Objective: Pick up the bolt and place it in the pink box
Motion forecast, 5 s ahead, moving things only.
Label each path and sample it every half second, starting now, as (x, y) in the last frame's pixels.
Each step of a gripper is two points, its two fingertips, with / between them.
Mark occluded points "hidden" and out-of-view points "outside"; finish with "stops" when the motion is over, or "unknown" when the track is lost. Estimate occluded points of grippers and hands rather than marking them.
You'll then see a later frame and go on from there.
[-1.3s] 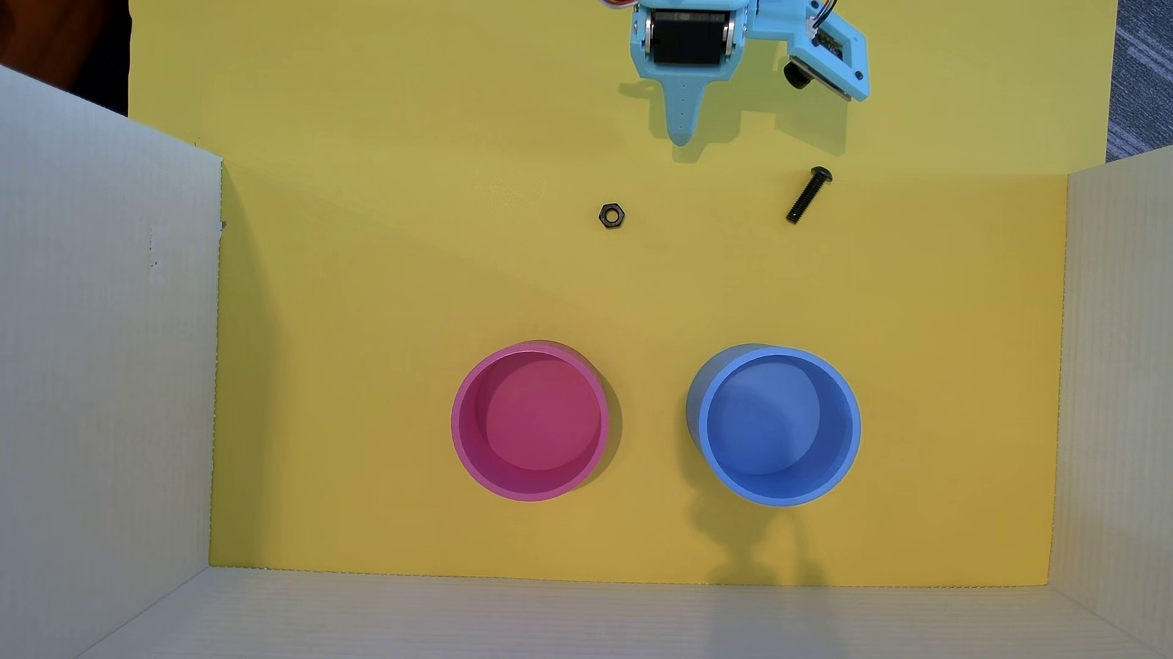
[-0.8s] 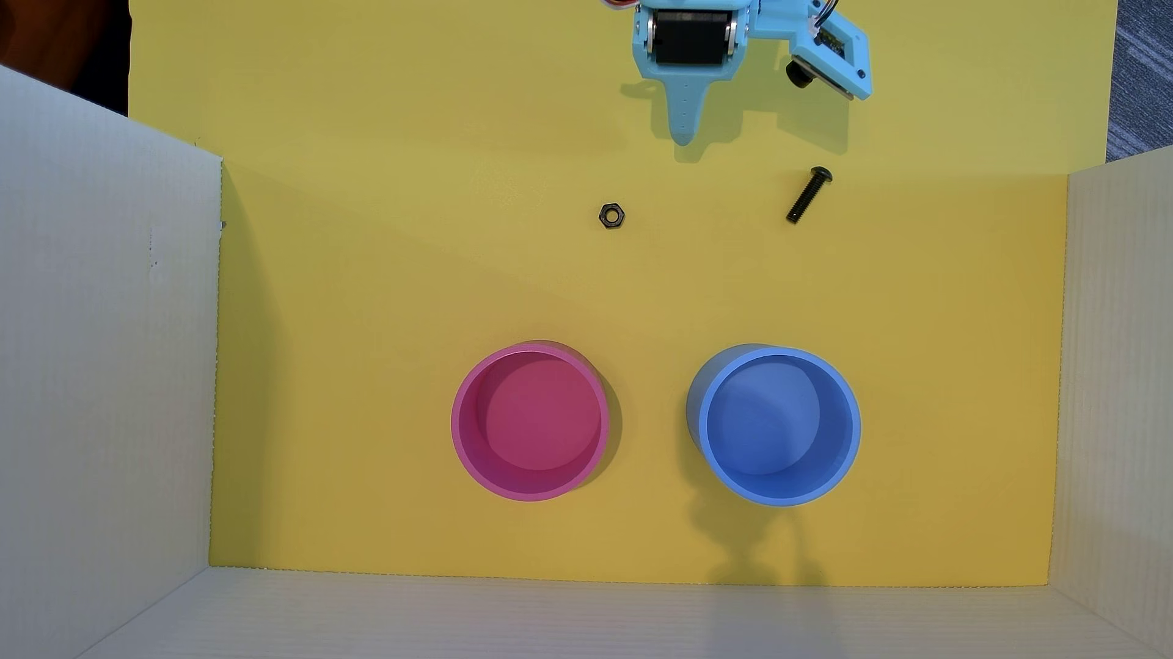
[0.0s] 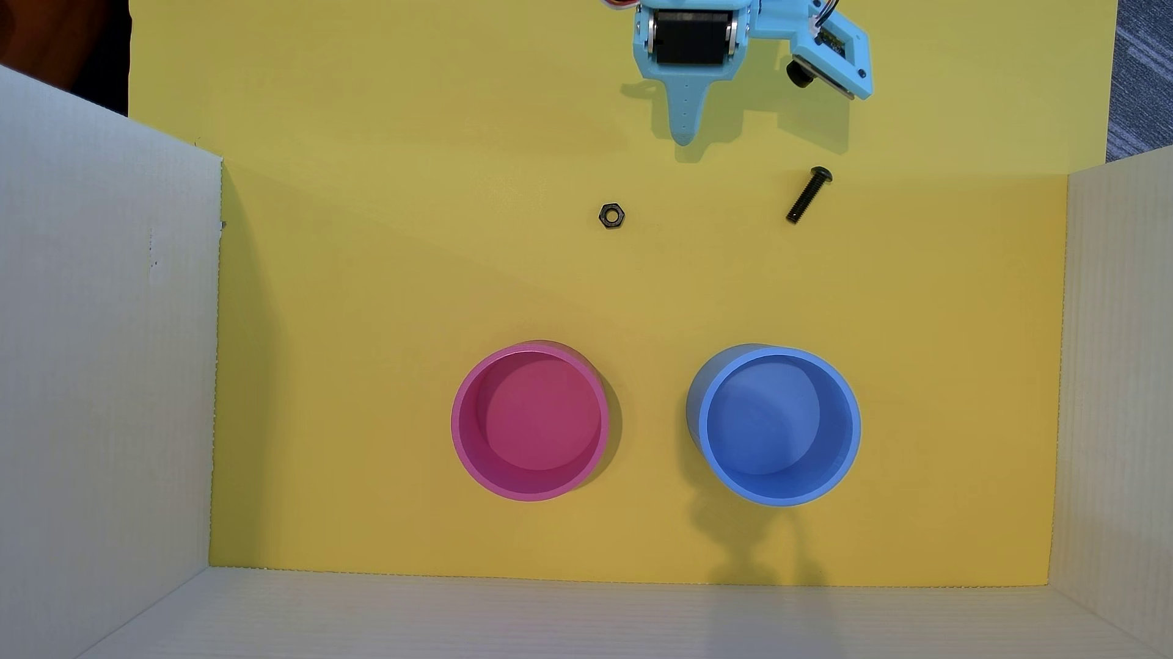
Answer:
black bolt: (808, 194) (808, 194) (808, 194) (808, 194) (808, 194) (808, 194) (801, 186) (804, 194) (744, 255) (584, 356) hidden
gripper: (680, 136)/(680, 137) (692, 136)/(694, 149) (769, 112)/(793, 132) (780, 127)/(803, 156) (783, 163)/(805, 190) (777, 169)/(797, 196) (779, 171)/(798, 193) (780, 185)/(783, 188) (723, 248)/(725, 253) (594, 342)/(593, 346) (542, 398)/(540, 404)

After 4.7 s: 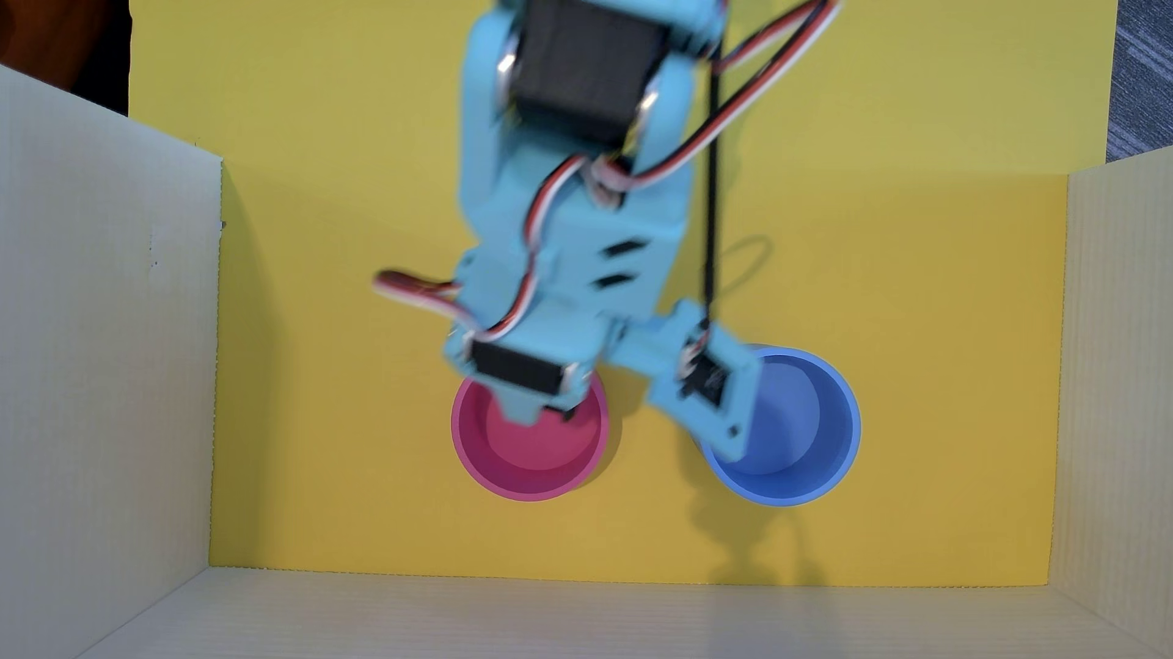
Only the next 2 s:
black bolt: (537, 401) hidden (546, 388) (550, 367) (550, 366)
gripper: (553, 385)/(552, 390) (542, 398)/(530, 445) (640, 296)/(640, 298) (670, 198)/(670, 199) (724, 163)/(724, 163)

